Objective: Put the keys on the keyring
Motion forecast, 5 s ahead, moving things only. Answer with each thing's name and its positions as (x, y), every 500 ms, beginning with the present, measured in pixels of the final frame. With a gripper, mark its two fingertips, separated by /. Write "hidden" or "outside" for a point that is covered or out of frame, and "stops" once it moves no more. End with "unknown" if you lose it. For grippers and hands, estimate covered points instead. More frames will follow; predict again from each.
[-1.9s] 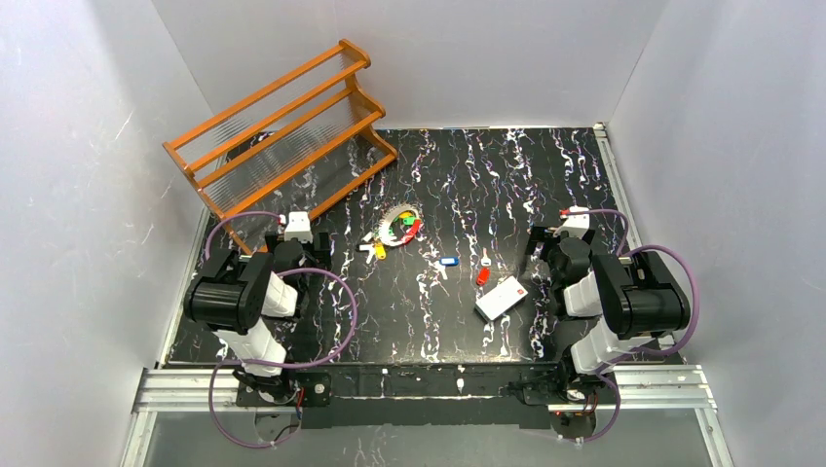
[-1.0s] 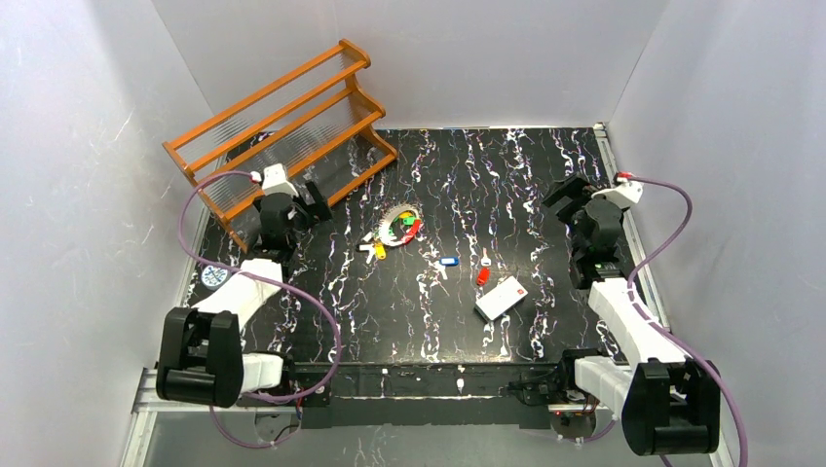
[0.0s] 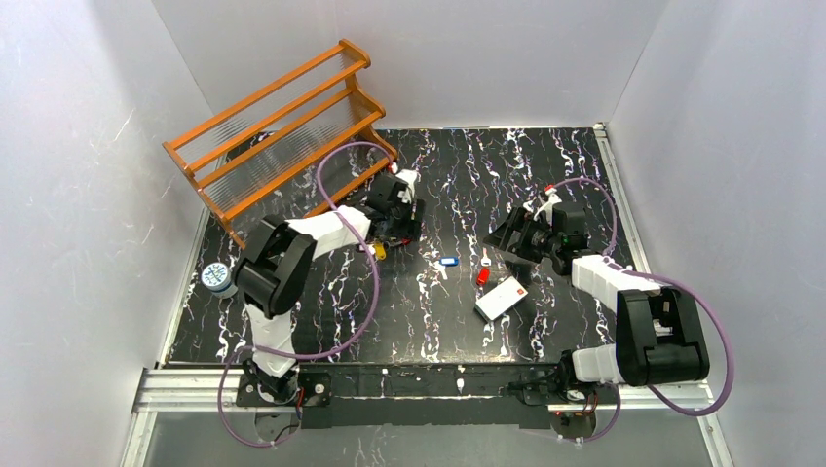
large keyring with red grip and tagged keys: (399, 228) (400, 233) (386, 264) (385, 266) (384, 267) (384, 268) (384, 268) (383, 268) (386, 268) (388, 268) (392, 264)
robot's left gripper: (396, 228)/(418, 233) (401, 243)/(422, 251) (393, 265)/(417, 273) (357, 267)/(380, 259) (352, 275)/(374, 267) (338, 257)/(363, 249) (363, 254)/(383, 244) (358, 241)/(383, 230) (384, 258)/(401, 248) (386, 278)/(402, 271) (377, 283)/(391, 277)
robot's right gripper: (486, 239)/(509, 248) (481, 234)/(503, 244) (453, 239)/(477, 243) (419, 250)/(437, 247) (410, 269)/(417, 267) (404, 271)/(419, 267) (403, 270)/(417, 267) (402, 271)/(416, 268) (411, 273)/(420, 272) (411, 272)/(413, 272) (417, 256)/(417, 256)

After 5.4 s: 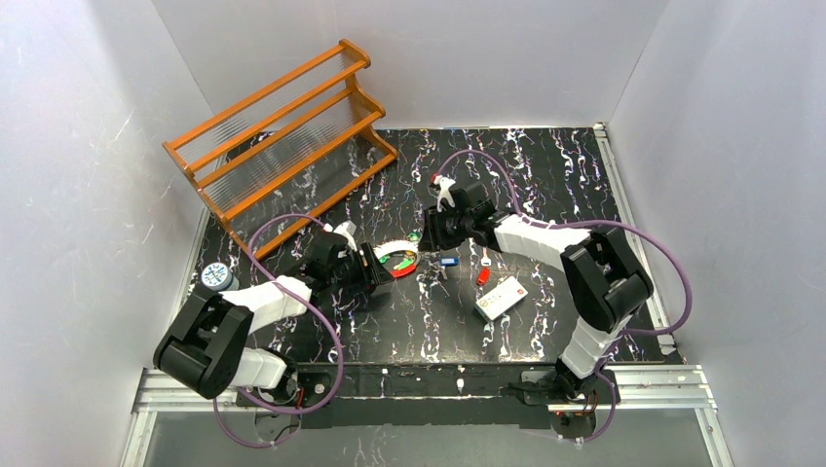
large keyring with red grip and tagged keys: (395, 259) (387, 263) (385, 264) (386, 264) (386, 264) (386, 264) (385, 266) (379, 268) stops
robot's left gripper: (374, 283)/(390, 276) (364, 267)/(383, 262) (359, 268)/(379, 263) (363, 271)/(383, 266) stops
robot's right gripper: (419, 248)/(429, 245) (402, 269)/(411, 267) (404, 265)/(411, 264) (404, 270)/(410, 271) (400, 269)/(405, 268) (405, 267)/(409, 267) (405, 269)/(405, 269) (398, 270)/(404, 269) (403, 271)/(409, 270) (402, 271)/(402, 271) (396, 273)/(396, 273)

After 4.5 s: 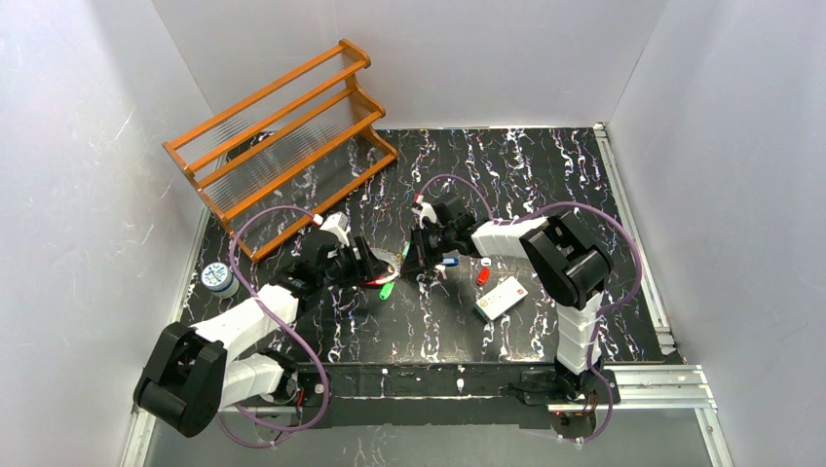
robot's right gripper: (401, 271)/(401, 271) (396, 274)/(396, 274) (394, 259)/(403, 253) (403, 257)/(410, 255) (396, 268)/(403, 267) (393, 263)/(402, 261) (392, 267)/(400, 264) (396, 282)/(399, 280) (391, 268)/(396, 267) stops

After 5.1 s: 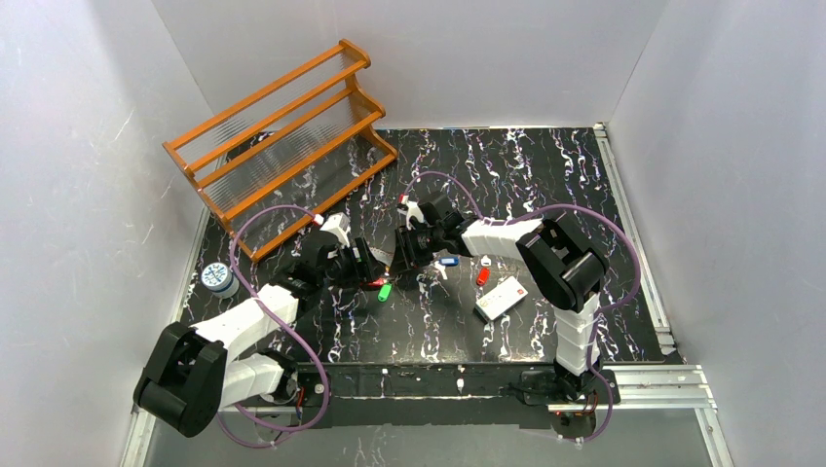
robot's left gripper: (364, 272)/(384, 268) (364, 272)/(384, 268) (364, 272)/(384, 268) (363, 272)/(383, 268) (359, 271)/(380, 268) (357, 248)/(381, 250) (360, 245)/(383, 249) (358, 260)/(381, 262) (363, 267)/(384, 266) stops
robot's right gripper: (390, 273)/(396, 271) (397, 271)/(404, 269) (403, 269)/(405, 268) (401, 273)/(401, 273) (404, 269)/(404, 269) (399, 257)/(399, 257) (408, 264)/(408, 264) (424, 258)/(431, 255) (417, 270)/(423, 270) (410, 275)/(417, 275) (412, 274)/(412, 274)

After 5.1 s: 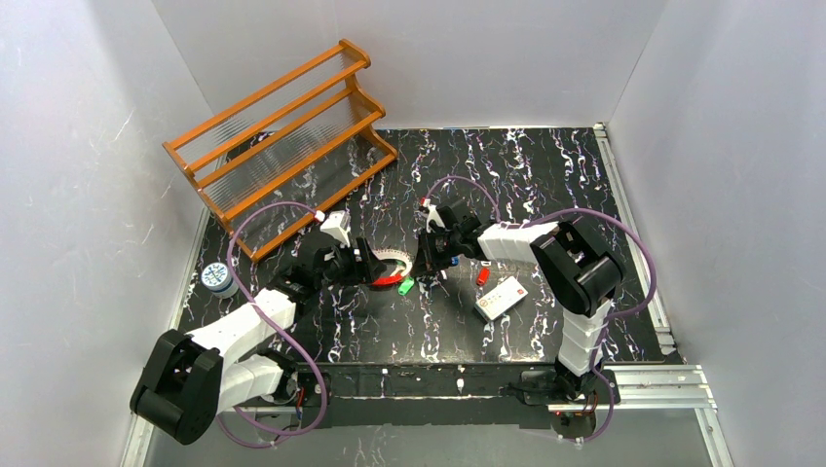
large keyring with red grip and tagged keys: (390, 268) (390, 268) (390, 266) (390, 264) (394, 268) (394, 283) (391, 294) (393, 294) (396, 295) (394, 294) (389, 294)
robot's left gripper: (364, 267)/(385, 265) (363, 268)/(384, 267) (362, 268)/(384, 267) (361, 259)/(383, 261) (361, 236)/(384, 247) (377, 242)/(388, 264) (386, 261)/(389, 273) (392, 264)/(394, 271) (397, 267)/(398, 270) (393, 269)/(394, 272) (385, 270)/(386, 272)
robot's right gripper: (412, 273)/(412, 273) (412, 272)/(415, 271) (417, 263)/(417, 263) (407, 255)/(407, 255) (412, 249)/(412, 249) (402, 263)/(402, 263) (398, 270)/(398, 270) (397, 271)/(397, 271) (397, 271)/(397, 271) (398, 274)/(400, 249) (403, 274)/(405, 243)

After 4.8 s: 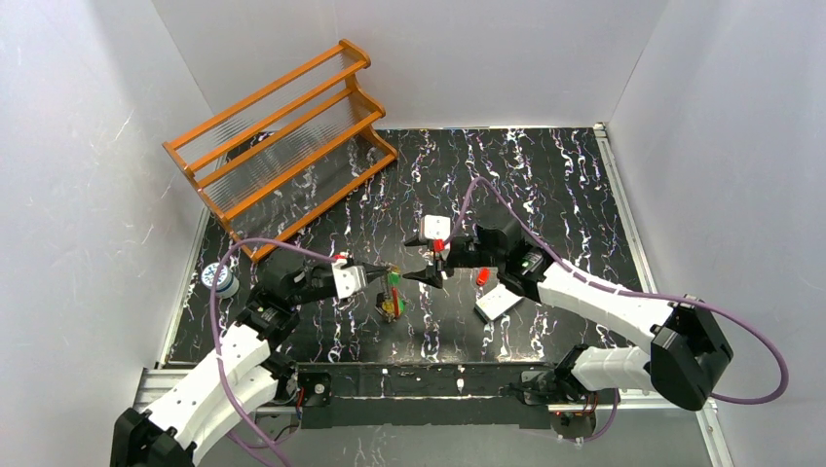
key with blue tag: hidden hidden (447, 264) (447, 264) (443, 267) (437, 272) stops
robot's right gripper: (402, 275)/(403, 245) (401, 272)/(406, 235) (397, 234)/(421, 215) (431, 237)/(453, 233) (431, 259)/(444, 257) (432, 260)/(439, 258) stops

